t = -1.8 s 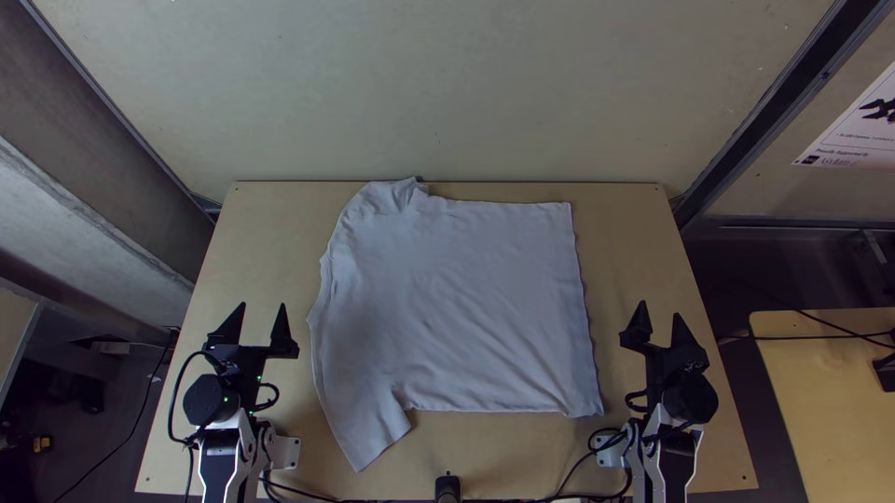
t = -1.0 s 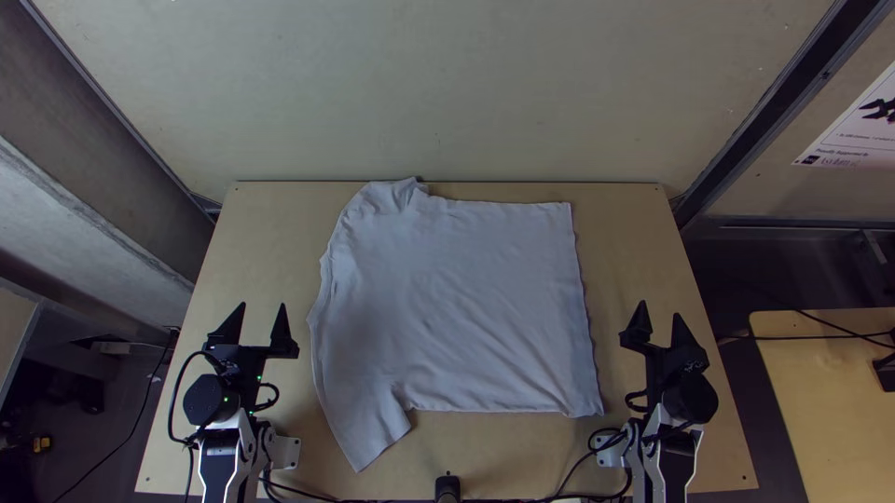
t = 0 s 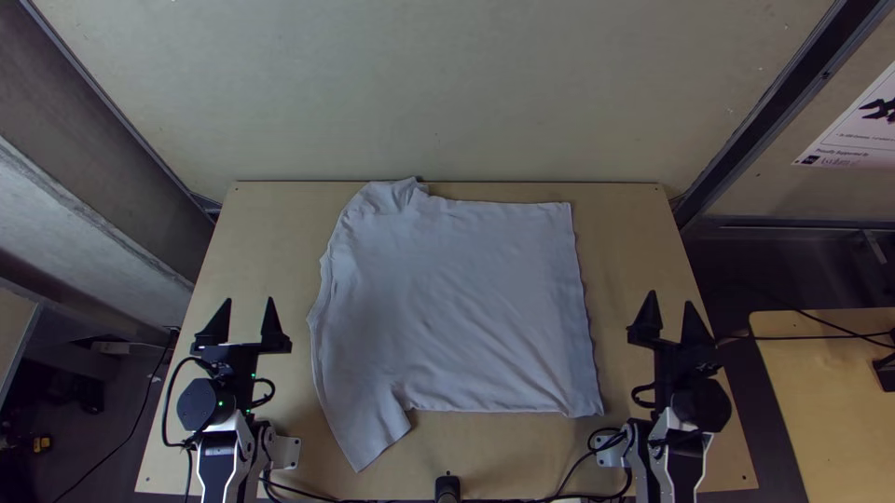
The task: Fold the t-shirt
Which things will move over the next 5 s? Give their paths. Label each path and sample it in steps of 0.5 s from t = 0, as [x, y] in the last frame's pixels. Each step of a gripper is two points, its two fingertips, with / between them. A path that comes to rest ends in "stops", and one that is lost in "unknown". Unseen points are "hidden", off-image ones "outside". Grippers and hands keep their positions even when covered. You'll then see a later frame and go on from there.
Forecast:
robot's left gripper: [232, 299]/[278, 298] [204, 240]/[254, 238] [225, 154]/[275, 155] [283, 135]/[325, 138] [324, 157]/[359, 159] [340, 184]/[371, 187] [345, 191]/[375, 195] [346, 191]/[377, 196] [345, 192]/[375, 197] [340, 193]/[371, 196] [335, 180]/[335, 180]
robot's right gripper: [649, 289]/[687, 301] [679, 215]/[722, 229] [657, 145]/[702, 157] [621, 116]/[663, 127] [597, 136]/[633, 148] [580, 161]/[612, 175] [576, 166]/[606, 180] [567, 179]/[597, 193] [553, 195]/[581, 207] [552, 200]/[580, 211] [545, 186]/[574, 195]

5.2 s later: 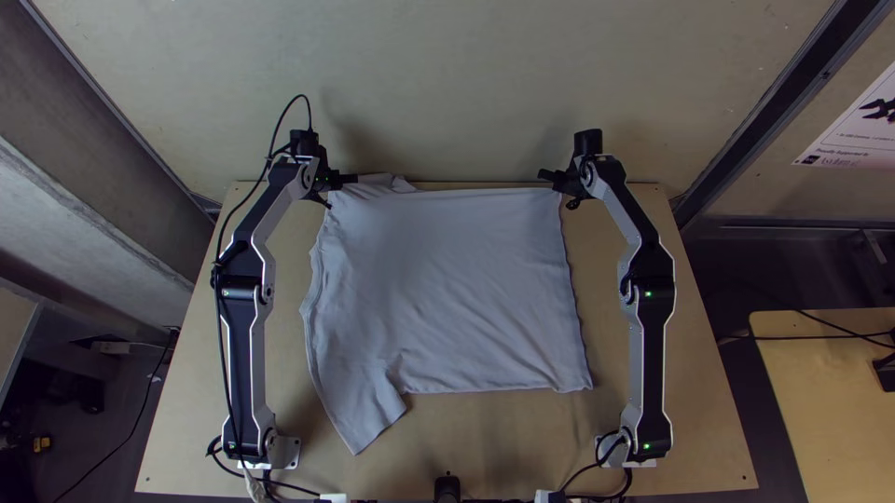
light gray t-shirt: [439, 296] [439, 298] [438, 303] [436, 310] stops
robot's left gripper: [332, 179]/[332, 179] [328, 184]/[328, 184] [307, 203]/[336, 202] [316, 218]/[316, 218] [318, 244]/[318, 244] [318, 266]/[318, 266] [302, 279]/[336, 277] [286, 278]/[322, 274] [272, 295]/[313, 293] [280, 368]/[320, 381] [292, 390]/[327, 411]
robot's right gripper: [544, 180]/[574, 189] [546, 182]/[577, 190] [546, 193]/[579, 200] [551, 212]/[585, 218] [553, 230]/[587, 235] [552, 250]/[587, 254] [555, 254]/[590, 258] [574, 249]/[613, 255] [586, 290]/[631, 293] [581, 347]/[625, 347] [581, 359]/[624, 359]

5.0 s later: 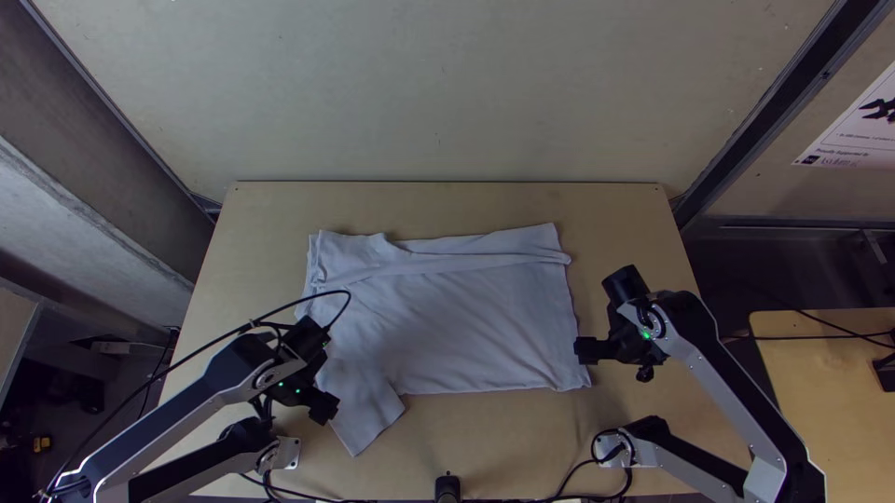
light gray t-shirt: [435, 317] [435, 317] [435, 317] [435, 317] [435, 317] [435, 317] [437, 312] [440, 298] [439, 289] [436, 281] [434, 274]
robot's left gripper: [292, 390]/[327, 411] [303, 401]/[337, 424] [314, 400]/[345, 424] [319, 397]/[351, 420] [320, 396]/[352, 418] [314, 388]/[349, 405] [316, 367]/[322, 368] [306, 331]/[306, 331] [303, 311]/[303, 311] [308, 282]/[308, 282] [313, 253]/[313, 253]
robot's right gripper: [581, 359]/[624, 359] [579, 362]/[622, 362] [579, 373]/[621, 373] [574, 379]/[614, 380] [565, 382]/[604, 382] [562, 379]/[601, 379] [567, 367]/[607, 368] [566, 335]/[606, 338] [561, 296]/[600, 299] [552, 259]/[590, 263] [544, 231]/[580, 235]

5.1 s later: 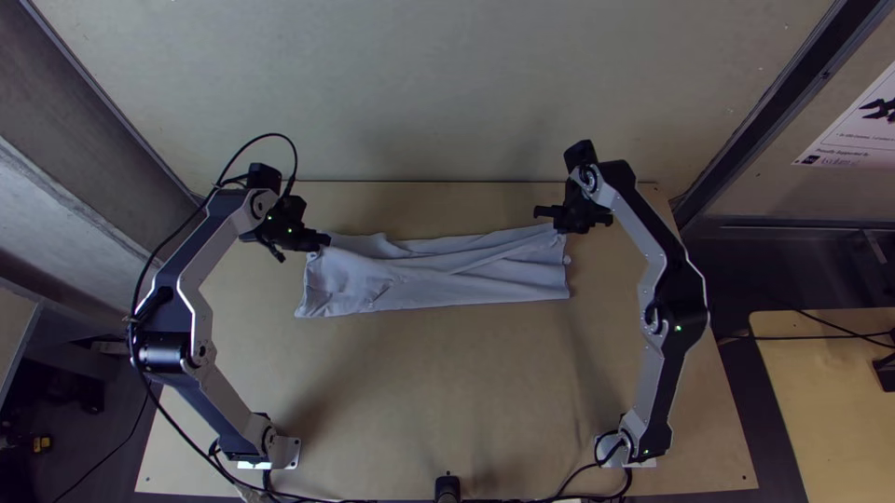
light gray t-shirt: [434, 272] [432, 271] [431, 270] [431, 270] [431, 270] [431, 270] [431, 270] [409, 268] [382, 265] [365, 263] [361, 261]
robot's left gripper: [315, 249]/[315, 249] [308, 243]/[339, 246] [297, 238]/[328, 235] [278, 249]/[302, 233] [289, 275]/[301, 253] [298, 281]/[306, 258] [321, 281]/[331, 259] [333, 278]/[356, 266] [309, 278]/[337, 268] [228, 244]/[263, 239] [213, 235]/[252, 241]
robot's right gripper: [541, 229]/[576, 233] [541, 238]/[574, 242] [551, 223]/[586, 227] [562, 212]/[600, 218] [555, 223]/[594, 227] [551, 229]/[590, 231] [552, 231]/[591, 233] [552, 232]/[592, 234] [556, 232]/[595, 234] [571, 222]/[611, 228] [581, 220]/[620, 228]

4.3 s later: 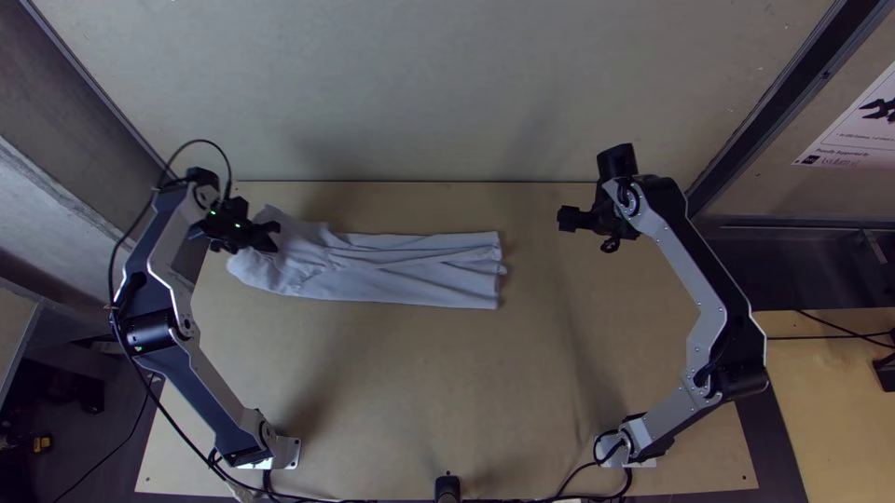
light gray t-shirt: [366, 264] [363, 262] [359, 260] [355, 258] [379, 265] [390, 267] stops
robot's left gripper: [257, 255]/[288, 246] [209, 241]/[247, 241] [236, 228]/[274, 241] [289, 214]/[325, 234] [339, 223]/[369, 249] [377, 236]/[402, 265] [454, 260]/[481, 285] [487, 264]/[520, 275] [442, 220]/[478, 227] [278, 144]/[323, 141] [171, 177]/[226, 173]
robot's right gripper: [566, 225]/[605, 230] [577, 218]/[616, 226] [588, 223]/[627, 233] [596, 234]/[635, 246] [603, 248]/[641, 260] [604, 262]/[642, 275] [601, 280]/[638, 293] [603, 288]/[640, 301] [624, 233]/[666, 241] [671, 134]/[719, 150] [712, 140]/[773, 151]

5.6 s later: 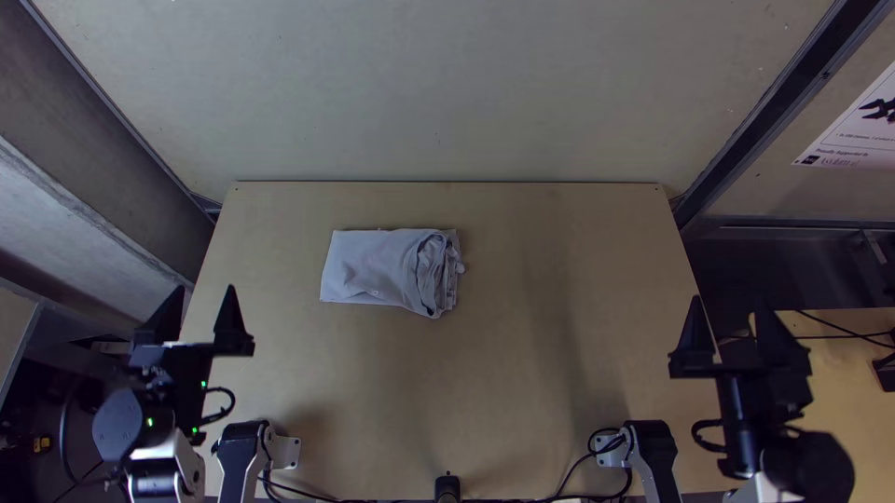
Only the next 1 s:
robot's left gripper: [185, 276]/[241, 275] [228, 306]/[274, 305] [241, 313]/[284, 312]
robot's right gripper: [693, 289]/[759, 289] [635, 298]/[685, 298] [612, 303]/[653, 306]

